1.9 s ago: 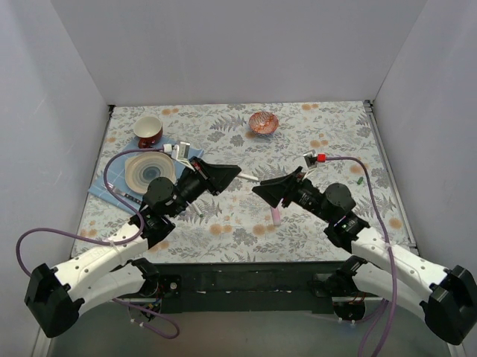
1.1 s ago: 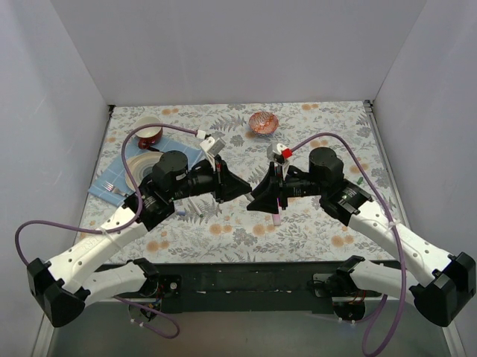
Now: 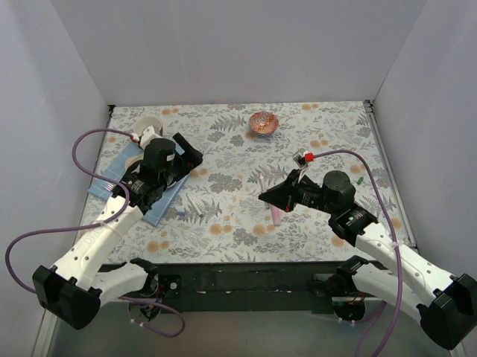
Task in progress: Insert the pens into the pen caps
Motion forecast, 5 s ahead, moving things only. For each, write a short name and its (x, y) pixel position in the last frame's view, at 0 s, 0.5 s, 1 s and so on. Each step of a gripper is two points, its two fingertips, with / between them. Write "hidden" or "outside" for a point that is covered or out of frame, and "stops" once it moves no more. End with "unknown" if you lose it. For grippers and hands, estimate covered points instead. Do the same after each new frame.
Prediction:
white pen with blue tip: (263, 192) (266, 191) (267, 190) (267, 192) (266, 193) (265, 194) (257, 201) (238, 211) (235, 209) stops
light blue pen cap: (180, 213) (180, 213) (180, 213) (181, 213) (181, 214) (181, 214) hidden (220, 173) (224, 176) (227, 181) (227, 185)
robot's left gripper: (180, 168)/(199, 153) (168, 210)/(176, 198) (171, 215)/(178, 204) (173, 215)/(179, 205) (175, 219)/(179, 213) (175, 219)/(177, 216) (179, 192)/(181, 189) (216, 171)/(218, 169) (222, 173)/(224, 171) (225, 180)/(226, 178) (226, 181)/(227, 179)
robot's right gripper: (260, 194)/(260, 194) (262, 194)/(263, 194) (263, 194)/(263, 194) (263, 195)/(263, 195) (263, 195)/(263, 195) (263, 195)/(263, 195) (253, 206)/(253, 205) (234, 218)/(234, 218) (231, 211)/(231, 211) stops

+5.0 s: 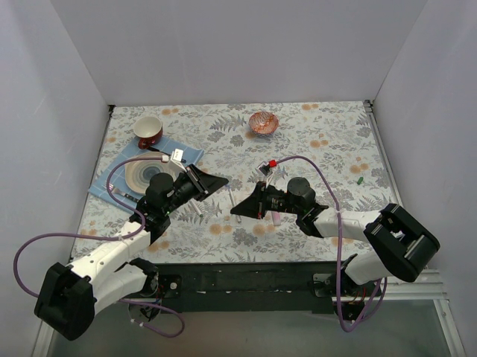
white pen with blue tip: (235, 207) (235, 207) (236, 206) (240, 203) (244, 206) (244, 211) stops
light blue pen cap: (227, 184) (228, 186) (231, 188) (235, 183) (239, 186) (238, 193) stops
robot's left gripper: (226, 181)/(227, 179) (227, 182)/(228, 181) (230, 187)/(231, 186) (235, 189)/(238, 189) (236, 179)/(238, 186) (238, 176)/(239, 184) (238, 184)/(238, 188) (238, 190)/(238, 192) (236, 196)/(236, 197) (239, 195)/(238, 197) (241, 194)/(240, 196)
robot's right gripper: (231, 210)/(231, 210) (231, 210)/(231, 209) (233, 210)/(233, 210) (235, 206)/(235, 206) (241, 211)/(241, 210) (240, 216)/(240, 216) (238, 217)/(238, 217) (237, 216)/(237, 216) (237, 220)/(237, 220) (238, 219)/(238, 219) (240, 217)/(240, 216)

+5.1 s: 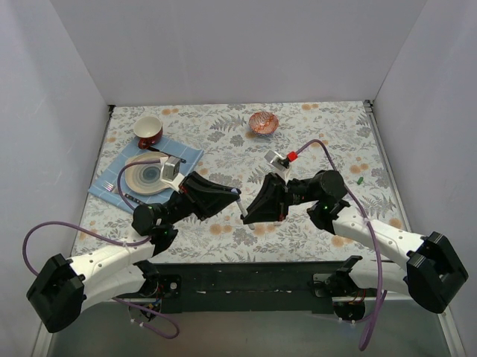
white pen with blue tip: (244, 213) (245, 207) (246, 202) (244, 199) (244, 196) (242, 191) (243, 183) (248, 169) (254, 178) (258, 192) (259, 197)
light blue pen cap: (236, 193) (237, 188) (238, 183) (233, 181) (232, 179) (232, 174) (236, 165) (246, 151) (254, 160) (256, 174) (256, 179)
robot's left gripper: (242, 194)/(241, 196) (246, 190)/(246, 192) (246, 185)/(246, 187) (242, 182)/(242, 184) (240, 182)/(240, 184) (240, 176)/(241, 177) (237, 175)/(237, 176) (257, 197)/(259, 216) (252, 180)/(261, 203) (244, 161)/(254, 181) (256, 163)/(260, 182)
robot's right gripper: (241, 216)/(241, 216) (245, 212)/(245, 211) (244, 205)/(244, 205) (241, 201)/(241, 201) (241, 200)/(241, 200) (239, 193)/(238, 192) (237, 192)/(237, 191) (244, 170)/(244, 170) (251, 185)/(250, 184) (253, 198)/(253, 198) (255, 204)/(254, 204)

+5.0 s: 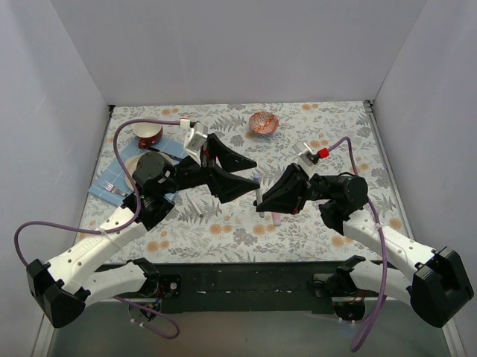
white pen with blue tip: (259, 198) (258, 199) (254, 199) (257, 190) (260, 183) (263, 181) (263, 182) (261, 182) (263, 180) (255, 187) (245, 197)
light blue pen cap: (256, 179) (255, 181) (247, 180) (246, 175) (245, 171) (251, 165) (254, 164) (263, 163) (270, 162) (263, 170) (248, 183)
robot's left gripper: (257, 164)/(260, 183) (261, 173)/(261, 177) (253, 180)/(253, 182) (254, 174)/(254, 176) (253, 169)/(253, 171) (259, 167)/(259, 169) (266, 168)/(266, 170) (269, 175)/(269, 178) (272, 175)/(273, 177) (259, 178)/(260, 180) (247, 197)/(249, 196)
robot's right gripper: (255, 204)/(254, 204) (253, 205)/(253, 204) (251, 204)/(251, 204) (254, 194)/(254, 194) (257, 185)/(257, 184) (260, 184)/(260, 184) (260, 185)/(260, 184) (255, 191)/(255, 191) (259, 182)/(259, 181) (261, 190)/(256, 179) (271, 185)/(281, 183)

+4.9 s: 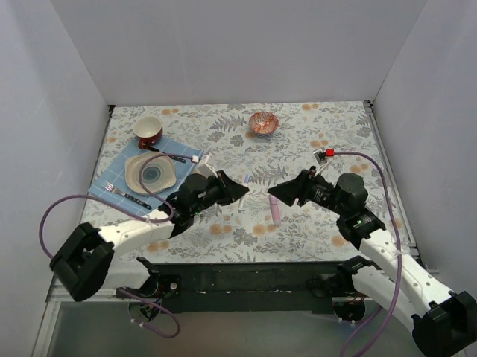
white pen with blue tip: (243, 195) (256, 215) stops
light blue pen cap: (247, 180) (255, 201) stops
white pen with green tip: hidden hidden hidden hidden (194, 205) hidden hidden (217, 206) (230, 202) (236, 200) (236, 195)
robot's left gripper: (246, 189)/(248, 189) (255, 210)/(257, 209) (230, 198)/(242, 191) (189, 208)/(199, 201) (193, 208)/(196, 206) (198, 206)/(202, 204) (200, 206)/(203, 205) (216, 209)/(219, 208) (228, 204)/(231, 204) (233, 202)/(236, 201) (241, 199)/(243, 199)
robot's right gripper: (269, 188)/(277, 185) (280, 187)/(293, 188) (283, 188)/(296, 189) (282, 188)/(295, 188) (281, 190)/(293, 189) (277, 189)/(290, 188) (275, 188)/(287, 187) (259, 179)/(269, 180) (233, 190)/(241, 192) (230, 189)/(230, 189) (230, 184)/(231, 184)

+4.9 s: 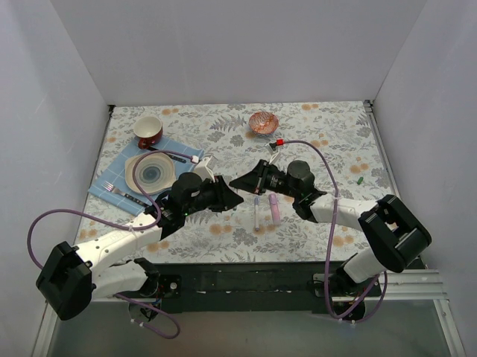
white pen with green tip: (236, 196) (233, 192) (228, 184) (224, 178) (223, 178) (222, 178) stops
green pen cap: (360, 180) (360, 180) (360, 180) (360, 180) (355, 179) (340, 180) (316, 183) (303, 183) (303, 182) (303, 184) (303, 187)
robot's left gripper: (239, 199)/(243, 199) (238, 197)/(241, 198) (237, 184)/(240, 186) (227, 186)/(230, 187) (226, 186)/(229, 187) (225, 185)/(228, 187) (224, 185)/(227, 186) stops
robot's right gripper: (230, 183)/(230, 183) (236, 176)/(242, 175) (331, 153)/(344, 160) (359, 177)/(366, 184) (359, 177)/(364, 180) (334, 173)/(334, 173) (304, 191)/(304, 191) (304, 167)/(307, 165) (307, 170)/(311, 169) (300, 178)/(304, 177) (296, 184)/(299, 184)

